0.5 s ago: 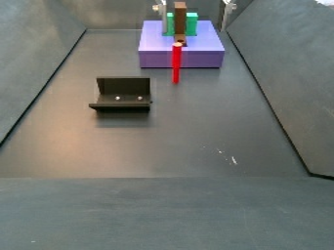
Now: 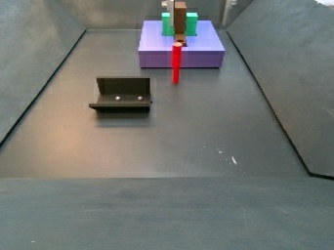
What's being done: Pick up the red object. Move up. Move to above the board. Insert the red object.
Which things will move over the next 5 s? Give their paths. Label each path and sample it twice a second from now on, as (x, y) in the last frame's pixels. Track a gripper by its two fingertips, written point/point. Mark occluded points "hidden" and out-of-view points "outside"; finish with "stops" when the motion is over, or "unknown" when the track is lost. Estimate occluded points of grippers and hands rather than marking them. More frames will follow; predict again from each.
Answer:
red peg: (176, 63) (176, 63) (176, 63) (176, 63) (176, 63) (176, 63) (176, 62) (176, 62) (176, 62) (177, 52) (178, 36)
gripper: (171, 23)/(218, 23) (158, 22)/(198, 23) (159, 32)/(196, 33) (159, 48)/(193, 50) (159, 58)/(192, 60) (158, 57)/(191, 60) (167, 58)/(182, 59) (167, 58)/(182, 59) (167, 58)/(182, 59) (168, 58)/(183, 59) (167, 31)/(183, 32)

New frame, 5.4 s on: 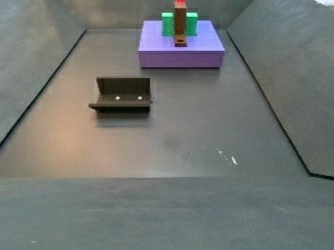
red peg: (181, 1) hidden hidden hidden hidden hidden hidden (177, 13) (180, 19) (183, 19) (182, 23)
gripper: outside outside outside outside outside outside outside (169, 9)/(183, 10) (172, 14)/(186, 15) (175, 15)/(189, 16) (173, 17)/(187, 18)

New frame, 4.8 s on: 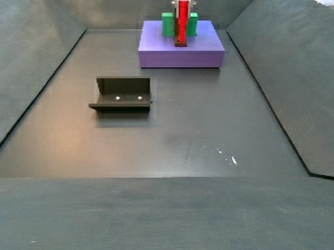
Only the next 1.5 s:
red peg: (183, 20) (181, 26) (180, 32) (180, 35)
gripper: (175, 15)/(189, 16) (172, 23)/(186, 24) (173, 28)/(187, 29) (172, 32)/(185, 33)

